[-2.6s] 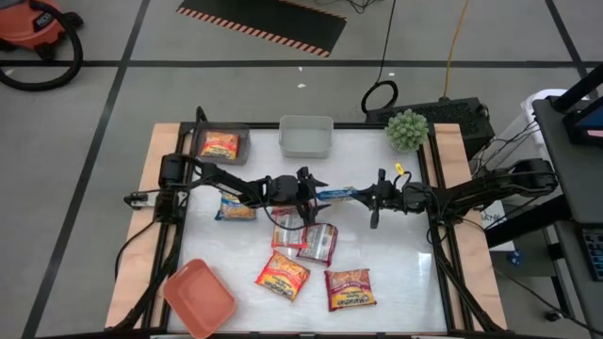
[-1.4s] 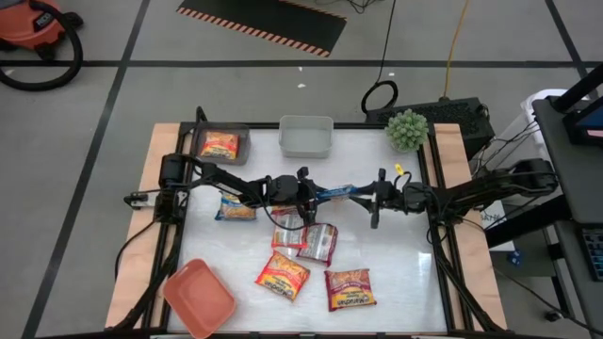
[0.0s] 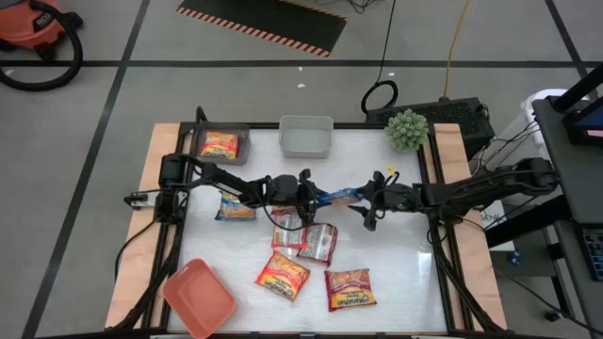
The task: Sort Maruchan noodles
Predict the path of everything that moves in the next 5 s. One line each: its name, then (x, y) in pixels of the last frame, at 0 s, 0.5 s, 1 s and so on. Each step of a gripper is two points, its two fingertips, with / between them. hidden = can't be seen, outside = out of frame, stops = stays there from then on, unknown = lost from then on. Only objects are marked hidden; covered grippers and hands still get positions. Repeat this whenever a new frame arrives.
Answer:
blue noodle packet: (340, 197) (338, 199) (337, 197) (331, 181) (319, 150) (307, 131) (300, 130) (301, 130) (299, 137) (305, 135) (307, 131)
robot's left gripper: (330, 196)/(330, 203) (331, 198)/(331, 205) (331, 195)/(332, 207) (305, 178)/(310, 194) (284, 174)/(290, 190) (276, 166)/(282, 182) (279, 167)/(285, 182) (283, 170)/(289, 186) stops
robot's right gripper: (347, 206)/(351, 192) (342, 207)/(343, 197) (342, 203)/(343, 196) (333, 189)/(334, 182) (325, 148)/(329, 141) (302, 135)/(305, 129) (302, 136)/(305, 131) (302, 136)/(305, 131) (300, 139)/(305, 133) (305, 134)/(310, 127) (310, 123)/(317, 117)

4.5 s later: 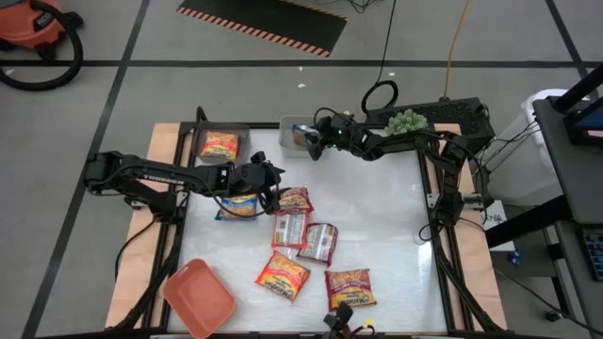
robot's left gripper: (285, 171)/(290, 188) (285, 171)/(290, 188) (285, 172)/(290, 188) (285, 171)/(290, 187) (282, 173)/(286, 189) (282, 173)/(285, 190) (282, 173)/(284, 190) (282, 173)/(285, 190) (281, 180)/(282, 197) (278, 182)/(279, 198) (276, 184)/(277, 201)
robot's right gripper: (305, 134)/(310, 127) (310, 123)/(317, 117) (315, 122)/(321, 115) (315, 127)/(317, 124) (314, 125)/(316, 122) (312, 156)/(313, 153) (308, 190)/(308, 186) (309, 201)/(309, 197) (308, 207)/(308, 201) (303, 214)/(304, 203) (304, 211)/(304, 205)

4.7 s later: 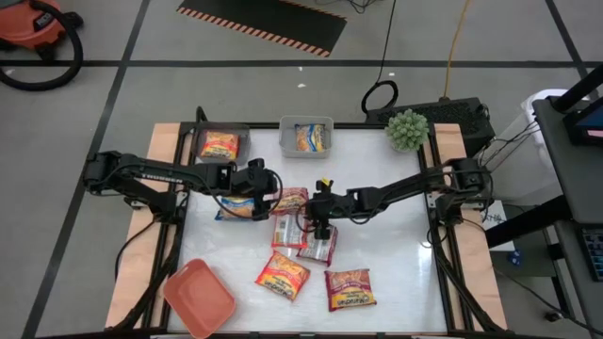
maroon and yellow noodle packet: (292, 202) (291, 200) (289, 202) (295, 198) (294, 196) (294, 196) (293, 197) (290, 206) (270, 237) (238, 270) (213, 281)
robot's left gripper: (276, 183)/(278, 200) (276, 185)/(276, 201) (275, 185)/(276, 201) (276, 189)/(277, 206) (280, 188)/(283, 205) (290, 190)/(294, 207) (296, 191)/(298, 203) (289, 196)/(291, 204) (265, 232)/(264, 240) (224, 273)/(220, 282) (204, 274)/(200, 282)
robot's right gripper: (303, 216)/(304, 206) (304, 207)/(304, 206) (302, 199)/(302, 199) (303, 189)/(303, 189) (300, 185)/(300, 185) (297, 188)/(297, 188) (298, 189)/(298, 189) (299, 190)/(299, 188) (306, 205)/(307, 200) (307, 209)/(307, 204) (304, 223)/(304, 219)

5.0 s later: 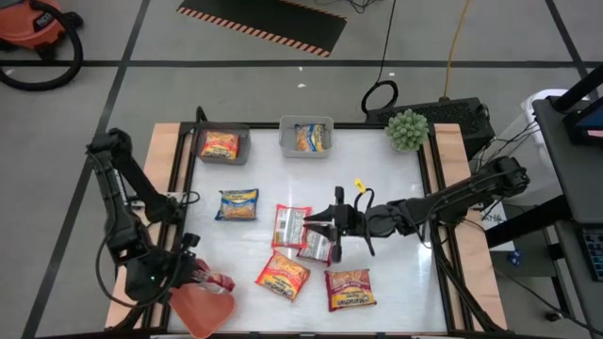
maroon and yellow noodle packet: (213, 281) (204, 290) (202, 294) (198, 300) stops
robot's left gripper: (204, 274)/(200, 282) (196, 282)/(191, 290) (196, 285)/(188, 298) (191, 300)/(183, 314) (190, 308)/(184, 317) (192, 303)/(191, 305) (193, 298)/(192, 300) (198, 283)/(197, 285) (223, 241)/(223, 243) (236, 218)/(236, 220) (250, 229)/(251, 231)
robot's right gripper: (304, 223)/(304, 219) (300, 227)/(300, 222) (300, 229)/(301, 224) (300, 229)/(301, 224) (300, 229)/(301, 224) (302, 235)/(302, 230) (305, 244)/(305, 239) (302, 233)/(303, 228) (299, 212)/(300, 207) (298, 208)/(298, 204) (299, 215)/(300, 208)

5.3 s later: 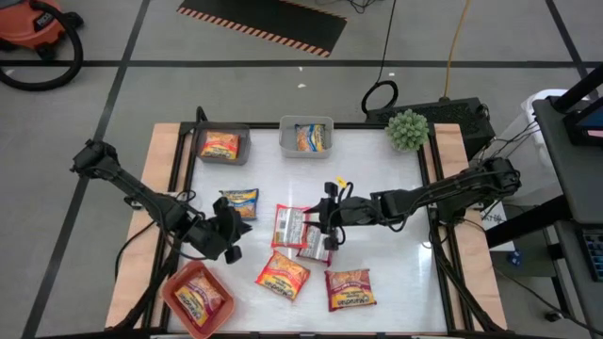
red and white noodle packet: (291, 226) (291, 226) (291, 226) (291, 226) (291, 226) (291, 226) (291, 226) (291, 226) (289, 226) (290, 222) (296, 210)
robot's left gripper: (252, 227)/(252, 229) (249, 222)/(249, 224) (230, 210)/(231, 211) (224, 205)/(230, 210) (246, 211)/(251, 218) (246, 209)/(251, 216) (248, 207)/(253, 215) (248, 206)/(253, 213) (250, 203)/(255, 210) (253, 203)/(258, 210) (269, 206)/(273, 215)
robot's right gripper: (304, 221)/(304, 213) (309, 227)/(309, 218) (309, 227)/(308, 218) (308, 223)/(308, 214) (308, 217)/(308, 208) (311, 213)/(311, 199) (308, 215)/(308, 201) (309, 218)/(308, 205) (309, 220)/(308, 210) (305, 214)/(305, 213) (305, 194)/(305, 194)

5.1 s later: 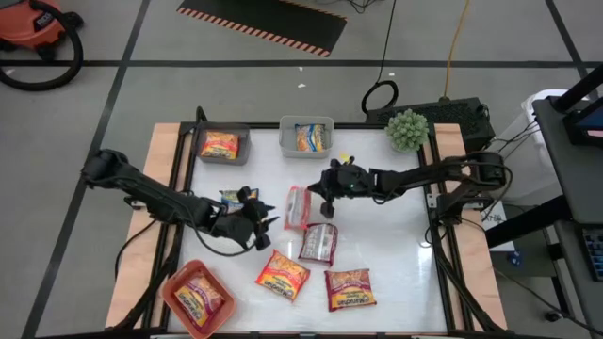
red and white noodle packet: (298, 208) (306, 204) (313, 202) (312, 202) (312, 202) (312, 198) (312, 196) (312, 195) (311, 196) (309, 192) (307, 186)
robot's left gripper: (276, 208)/(279, 217) (292, 209)/(295, 221) (305, 209)/(312, 230) (313, 205)/(321, 225) (309, 196)/(318, 214) (308, 195)/(315, 209) (308, 201)/(312, 214) (305, 192)/(311, 204) (308, 196)/(310, 203) (308, 194)/(311, 202) (284, 167)/(290, 175)
robot's right gripper: (307, 189)/(307, 189) (327, 184)/(327, 184) (328, 184)/(328, 184) (328, 184)/(328, 184) (328, 187)/(328, 187) (330, 194)/(330, 194) (330, 192)/(330, 192) (328, 193)/(328, 193) (328, 198)/(328, 198) (326, 191)/(327, 185) (341, 169)/(343, 159)

